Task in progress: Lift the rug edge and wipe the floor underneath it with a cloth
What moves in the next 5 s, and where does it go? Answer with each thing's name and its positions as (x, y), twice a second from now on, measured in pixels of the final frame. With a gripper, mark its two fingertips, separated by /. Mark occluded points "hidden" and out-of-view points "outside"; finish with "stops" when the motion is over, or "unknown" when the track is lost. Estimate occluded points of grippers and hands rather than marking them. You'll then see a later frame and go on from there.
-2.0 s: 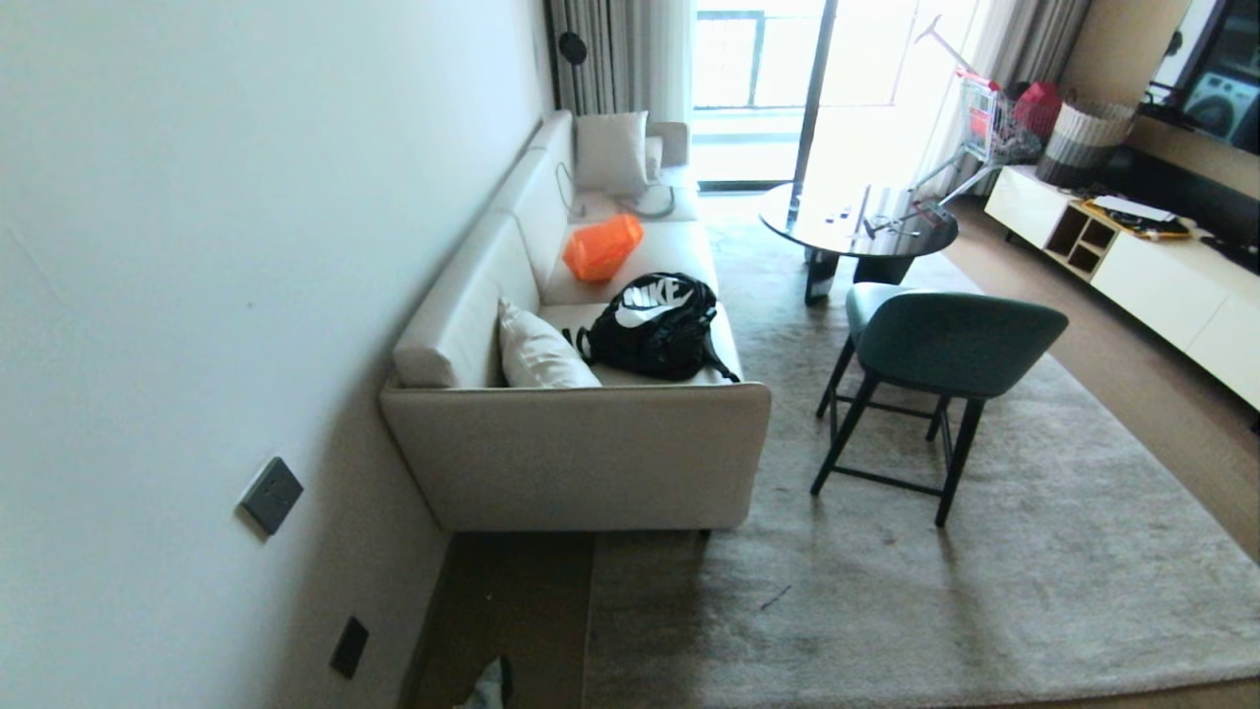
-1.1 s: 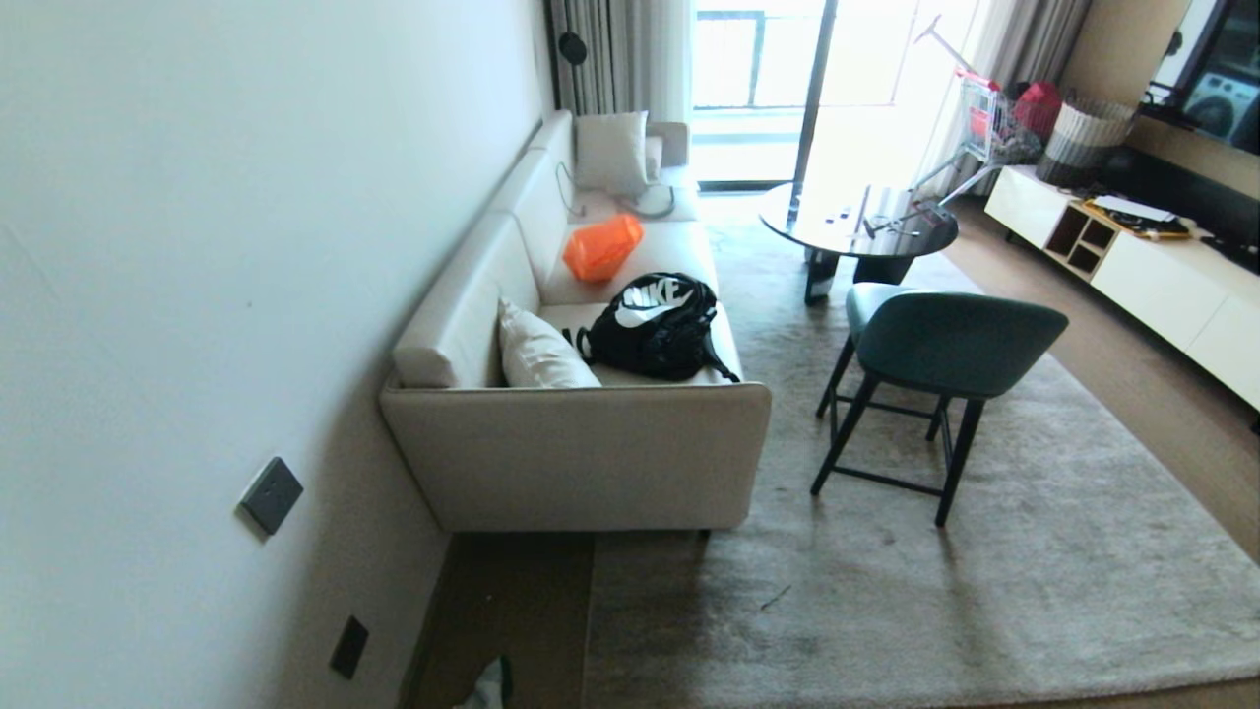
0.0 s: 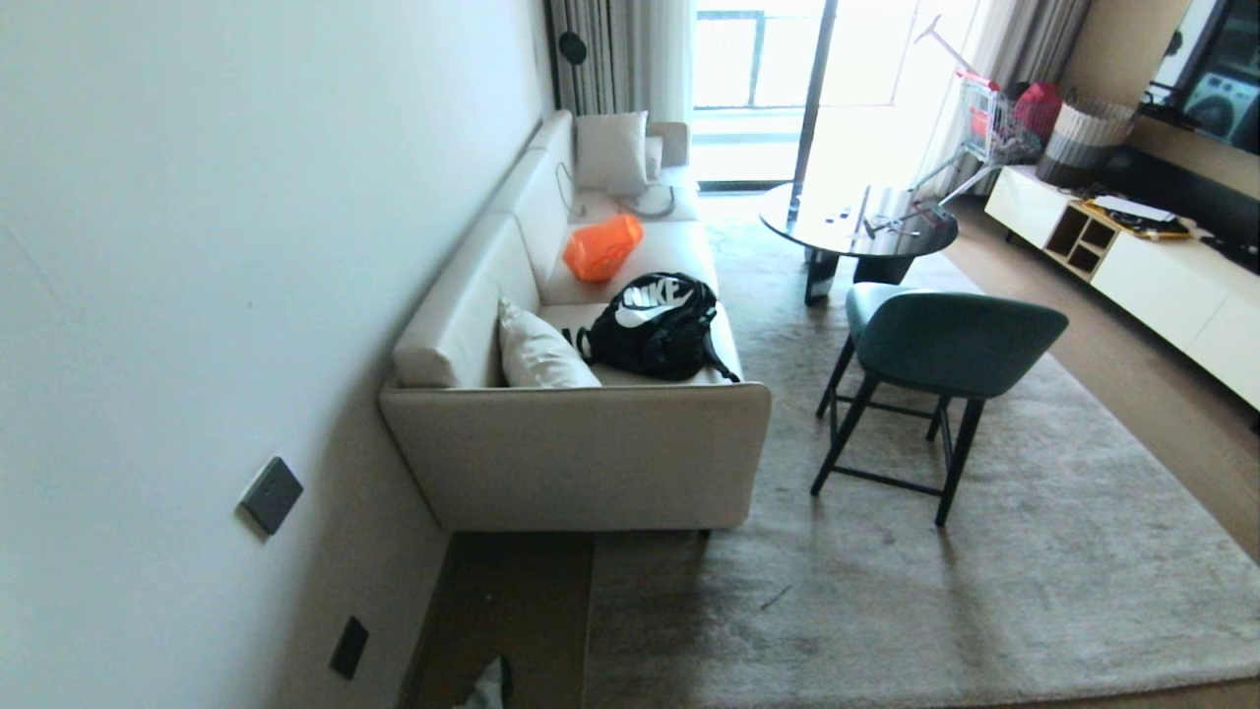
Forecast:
grey cloth: (484, 699) (484, 699) (484, 699) (482, 696) (480, 693) (477, 688) (472, 683) (466, 674) (459, 661) (450, 647) (444, 640)

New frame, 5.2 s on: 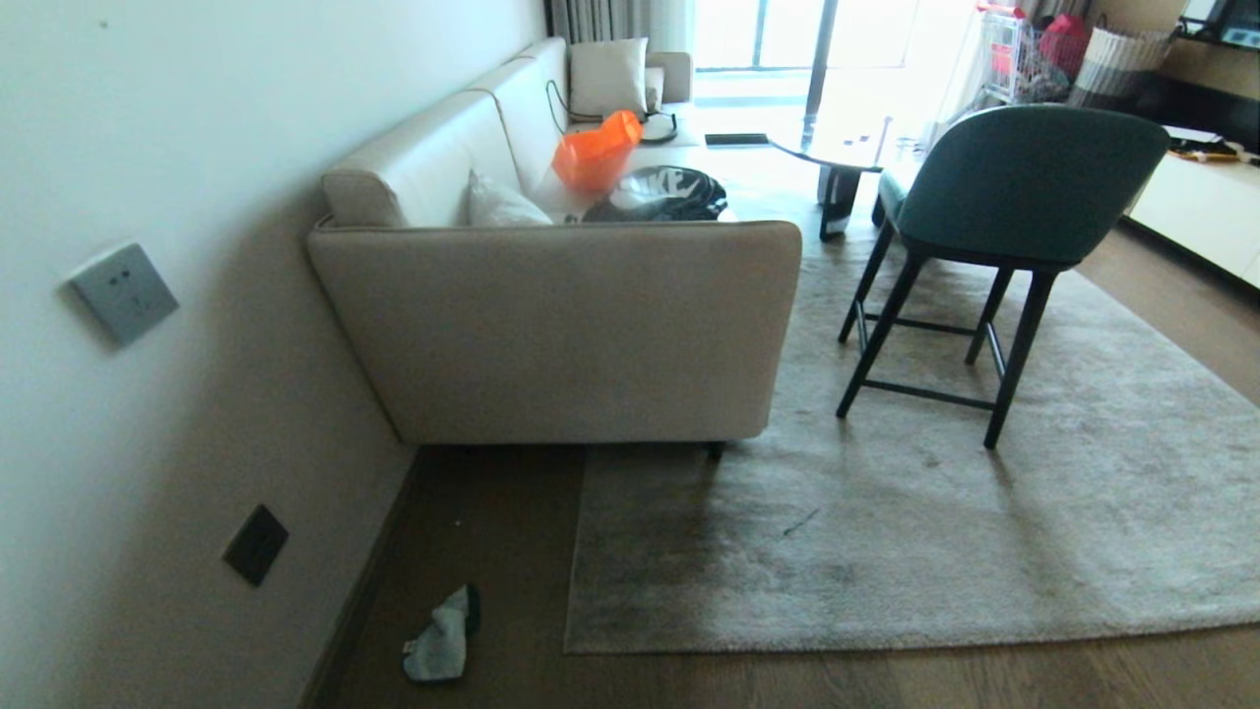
grey cloth: (443, 638) (442, 636) (441, 634) (441, 634) (441, 625) (439, 601) (436, 571) (431, 543) (425, 516) (416, 490) (405, 465)

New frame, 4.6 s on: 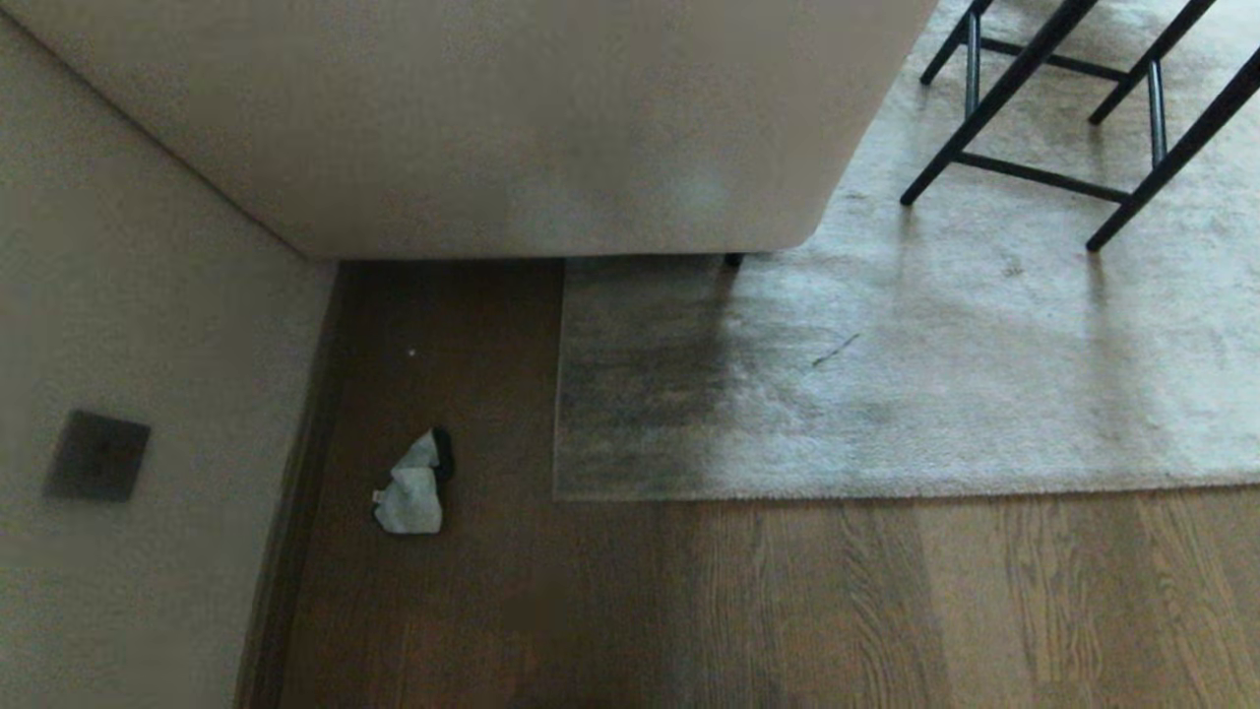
grey cloth: (413, 484) (403, 460) (388, 435) (371, 413) (348, 389) (317, 367) (286, 346) stops

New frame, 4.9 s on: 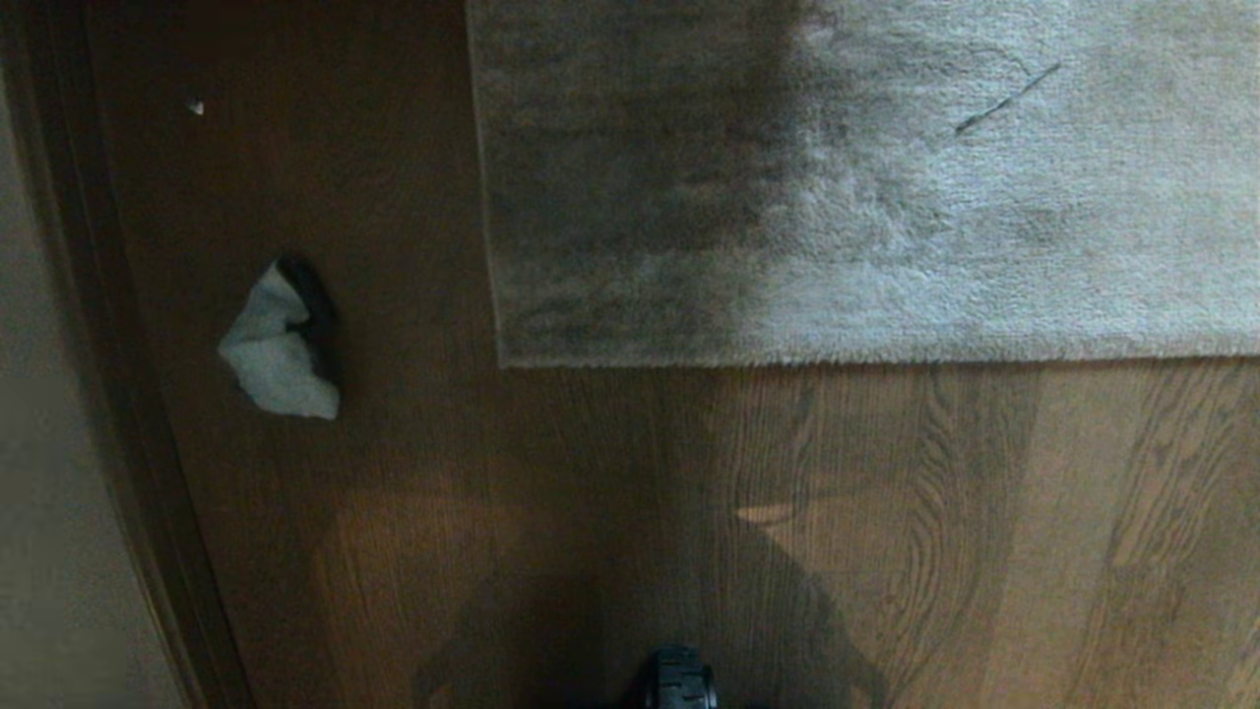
robot's left gripper: outside outside outside (87, 689)/(91, 689) (30, 609)/(34, 610) (24, 538)/(28, 538) (22, 477)/(123, 474) (30, 410)/(172, 397) (60, 371)/(203, 355) (97, 329)/(230, 316) (91, 322)/(225, 308)

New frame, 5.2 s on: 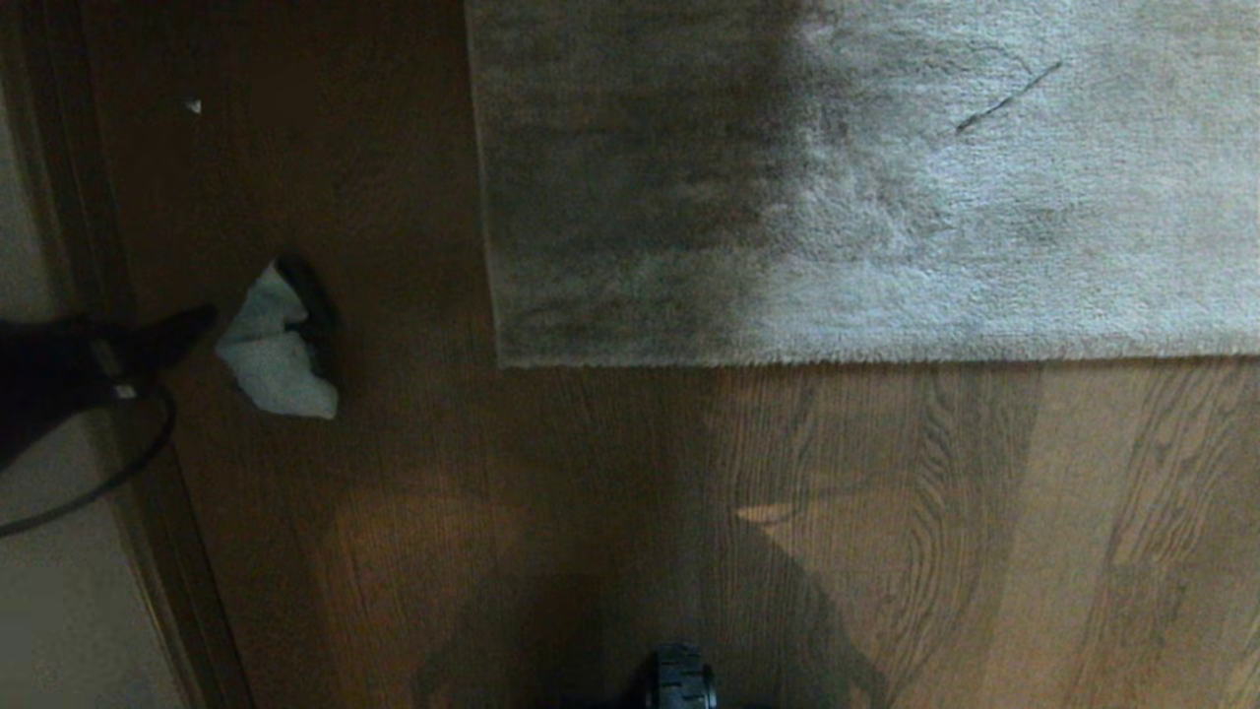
robot's left gripper: (70, 326)/(207, 310) (79, 320)/(208, 306) (113, 321)/(230, 309) (129, 317)/(241, 307) (138, 318)/(247, 309) (148, 327)/(255, 318) (162, 338)/(266, 330) (176, 338)/(278, 331) (181, 339)/(282, 333) (187, 345)/(287, 338) (209, 345)/(271, 341)

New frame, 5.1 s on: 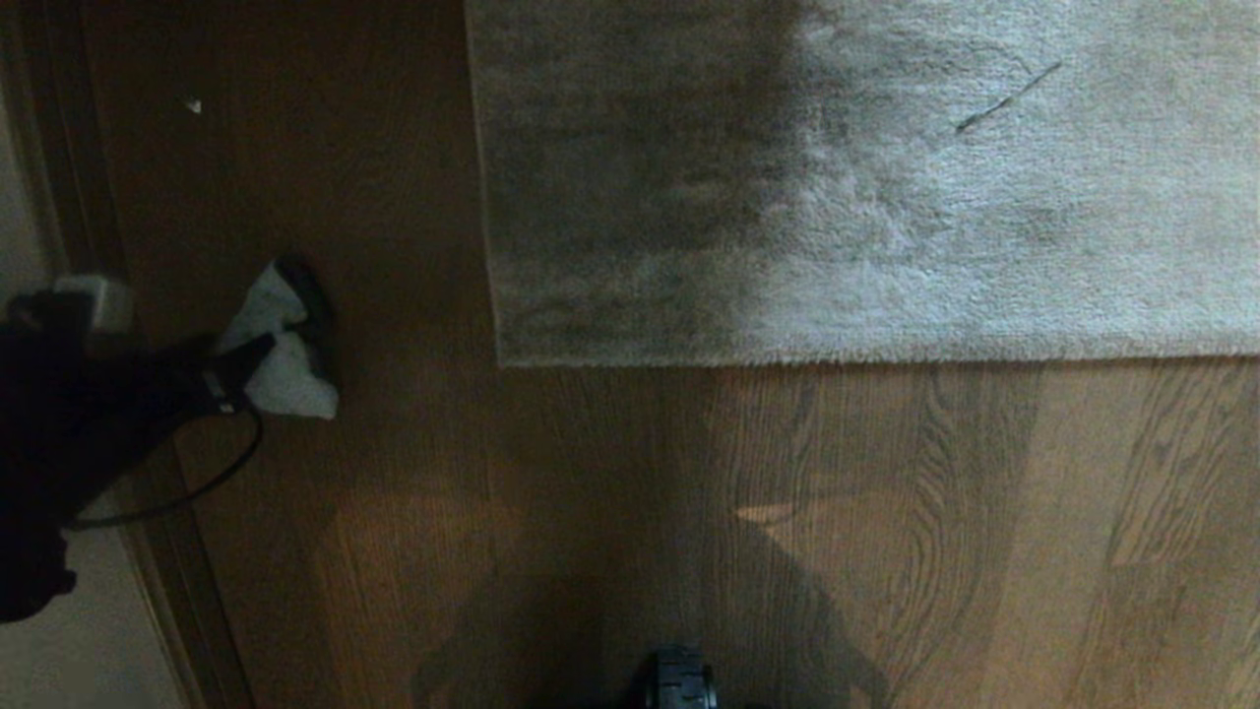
grey cloth: (280, 341) (285, 341) (286, 342) (278, 346) (270, 344) (263, 343) (255, 357) (253, 378) (263, 408) (269, 455) (276, 512)
robot's left gripper: (213, 344)/(267, 341) (240, 345)/(242, 345) (238, 346)/(240, 346) (222, 351)/(224, 351) (206, 363)/(208, 363) (190, 366)/(193, 365) (173, 385)/(176, 385) (161, 406)/(164, 406) (172, 455)/(175, 455) (182, 507)/(185, 507) (185, 572)/(188, 572)

